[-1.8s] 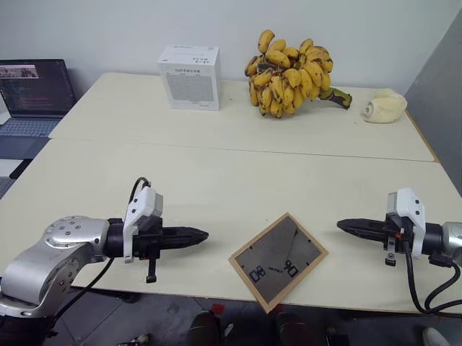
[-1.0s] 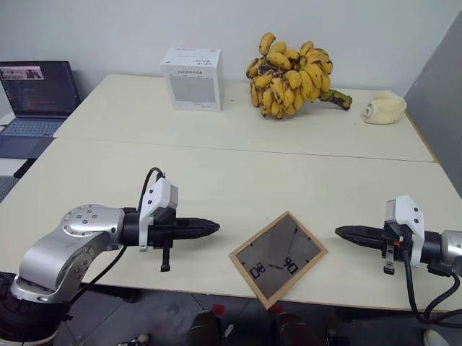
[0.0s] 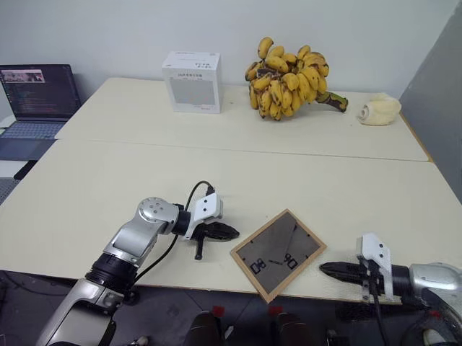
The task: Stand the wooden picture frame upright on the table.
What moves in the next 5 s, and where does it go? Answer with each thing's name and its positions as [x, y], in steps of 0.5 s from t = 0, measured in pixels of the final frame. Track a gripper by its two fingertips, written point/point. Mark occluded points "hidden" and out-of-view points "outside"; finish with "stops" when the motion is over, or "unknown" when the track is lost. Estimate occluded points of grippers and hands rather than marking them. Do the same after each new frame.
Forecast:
wooden picture frame: [278, 254] [270, 248] [263, 241] [267, 244] [265, 243] [260, 229] [256, 219] [263, 216] [270, 213] stops
left gripper: [240, 234]/[238, 236] [236, 234]/[234, 236] [232, 234]/[230, 236] [223, 246]/[222, 248] [232, 232]/[230, 234] [238, 220]/[236, 222] [227, 210]/[225, 212] [230, 202]/[228, 204] [245, 200]/[244, 202] [234, 217]/[232, 219] [230, 219]/[227, 222]
right gripper: [319, 267]/[320, 269] [298, 239]/[299, 241] [277, 210]/[278, 213] [313, 250]/[314, 252] [303, 275]/[305, 277] [282, 263]/[284, 265] [273, 253]/[274, 255] [268, 253]/[269, 255] [269, 247]/[270, 249] [315, 234]/[316, 234] [326, 223]/[327, 221]

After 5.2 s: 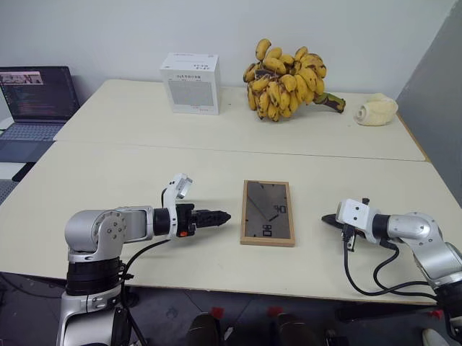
wooden picture frame: [267, 212] [267, 212] [264, 213] [253, 210] [253, 210] [256, 208] [257, 203] [247, 175] [257, 150] [264, 139] [260, 134]
left gripper: [231, 216]/[227, 219] [253, 221]/[247, 224] [256, 218]/[250, 221] [261, 215]/[256, 219] [250, 223]/[245, 226] [257, 225]/[252, 228] [255, 221]/[251, 223] [243, 197]/[240, 198] [251, 177]/[248, 177] [255, 168]/[252, 168] [252, 161]/[249, 162]
right gripper: [321, 219]/[322, 217] [308, 209]/[308, 207] [289, 209]/[290, 206] [275, 207]/[276, 204] [274, 204]/[274, 201] [275, 202]/[276, 199] [285, 201]/[287, 198] [298, 176]/[308, 161] [258, 135]/[280, 115] [247, 130]/[269, 110] [251, 133]/[275, 113]

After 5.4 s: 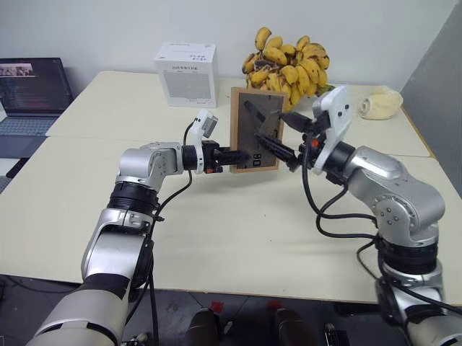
wooden picture frame: [257, 130] [256, 146] [253, 163] [255, 166] [254, 165] [252, 168] [250, 165] [242, 153] [229, 152] [218, 185] [218, 185]
left gripper: [250, 156]/[247, 156] [247, 172]/[244, 172] [243, 190]/[240, 191] [243, 195]/[240, 195] [243, 194]/[240, 195] [244, 195]/[239, 194] [222, 187]/[213, 173] [192, 204]/[176, 183] [185, 214]/[164, 195] [184, 212]/[164, 192] [190, 208]/[170, 187]
right gripper: [255, 135]/[279, 115] [304, 164]/[316, 136] [293, 152]/[301, 131] [277, 154]/[279, 139] [278, 148]/[277, 139] [276, 147]/[274, 142] [273, 144]/[272, 140] [263, 152]/[264, 141] [242, 183]/[245, 172] [230, 215]/[234, 205] [230, 220]/[234, 205]

